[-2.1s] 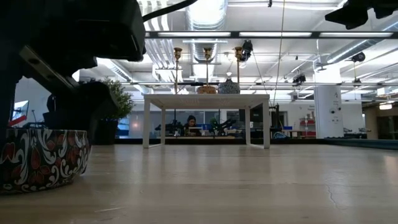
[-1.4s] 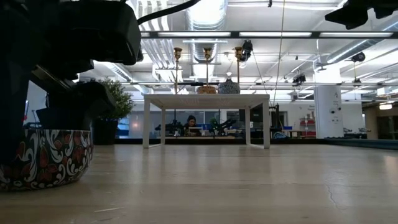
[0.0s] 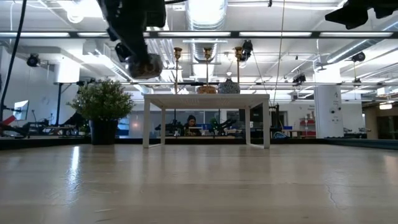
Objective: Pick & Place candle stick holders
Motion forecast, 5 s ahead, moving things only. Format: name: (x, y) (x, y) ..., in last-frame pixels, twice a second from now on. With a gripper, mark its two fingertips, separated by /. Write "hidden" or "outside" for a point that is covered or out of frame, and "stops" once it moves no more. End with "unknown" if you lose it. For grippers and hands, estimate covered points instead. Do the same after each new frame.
black, red and white floral candle tin: (146, 66) (166, 73) (187, 80) (184, 87) stops
robot's left gripper: (150, 74)/(149, 62) (174, 68)/(177, 58) (187, 86)/(191, 79) (182, 93)/(187, 86) (181, 93)/(187, 87) (181, 93)/(187, 87) (182, 93)/(187, 87) (182, 93)/(188, 86) (183, 89)/(189, 82) (170, 70)/(174, 59) (157, 30)/(160, 16)

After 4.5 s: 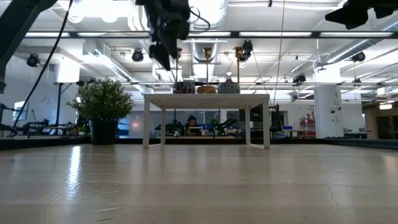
robot's left gripper: (170, 70)/(174, 59) (157, 30)/(160, 16) outside (132, 9)/outside (96, 7)/outside (10, 40)/outside outside outside outside outside outside
robot's right gripper: (348, 4)/(326, 19) (348, 4)/(326, 19) (348, 4)/(326, 19) outside outside/(311, 7) outside/(300, 12) outside/(304, 7) outside outside/(307, 2) stops

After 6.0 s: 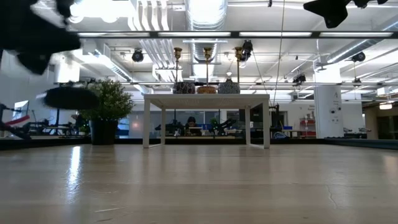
black candlestick holder: (68, 56) (141, 52) (156, 60) (165, 64) (167, 67) stops
robot's left gripper: (77, 38)/(77, 38) (151, 45)/(151, 45) (162, 53)/(162, 53) (172, 57)/(172, 57) (173, 58)/(173, 58) (172, 67)/(172, 67) (172, 67)/(172, 67) (170, 69)/(174, 67) (151, 56)/(158, 53) (122, 40)/(121, 28) (110, 53)/(108, 39)
robot's right gripper: outside/(304, 6) outside/(302, 14) outside/(302, 14) outside/(302, 16) outside/(303, 19) outside/(303, 19) outside/(303, 19) outside/(303, 19) outside/(303, 18) outside/(319, 14) outside/(316, 24)

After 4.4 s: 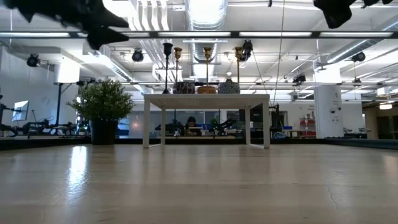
robot's left gripper: (129, 34)/(128, 23) (111, 50)/(108, 36) (112, 71)/(107, 56) (111, 74)/(107, 59) (111, 74)/(107, 60) (111, 74)/(107, 60) (111, 75)/(107, 60) (111, 77)/(107, 63) stops
robot's right gripper: outside/(313, 3) outside/(315, 26) outside/(338, 17) outside outside outside outside outside outside outside outside

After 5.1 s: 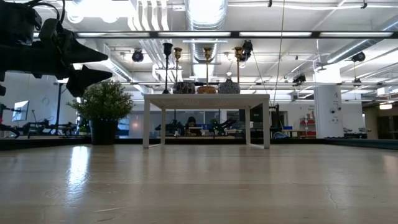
black candlestick holder: hidden (381, 59) (315, 34) (294, 26) (276, 28) (263, 40) (255, 57) (250, 65) (248, 68) (244, 70) (244, 70)
robot's right gripper: outside (388, 67)/(388, 67) (316, 47)/(316, 47) (292, 39)/(292, 39) (273, 37)/(273, 37) (261, 49)/(261, 49) (253, 66)/(253, 66) (247, 79)/(247, 79) (247, 81)/(247, 81) (245, 78)/(246, 80) (256, 82)/(262, 84)

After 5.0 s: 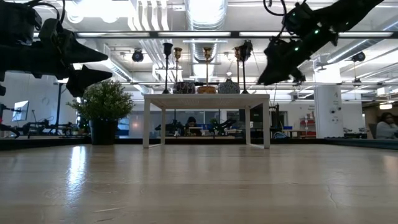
robot's left gripper: (111, 78)/(107, 65) (111, 78)/(107, 65) (111, 78)/(107, 65) (111, 79)/(107, 65) (111, 79)/(107, 65) (107, 70)/(101, 55) (103, 58)/(93, 40) (107, 57)/(100, 48) (106, 56)/(98, 45) (105, 54)/(94, 42) (105, 54)/(94, 42)
robot's right gripper: (256, 82)/(262, 84) (295, 41)/(294, 48) (287, 32)/(287, 33) (317, 69)/(317, 69) (324, 45)/(324, 45) (310, 56)/(309, 56) stops

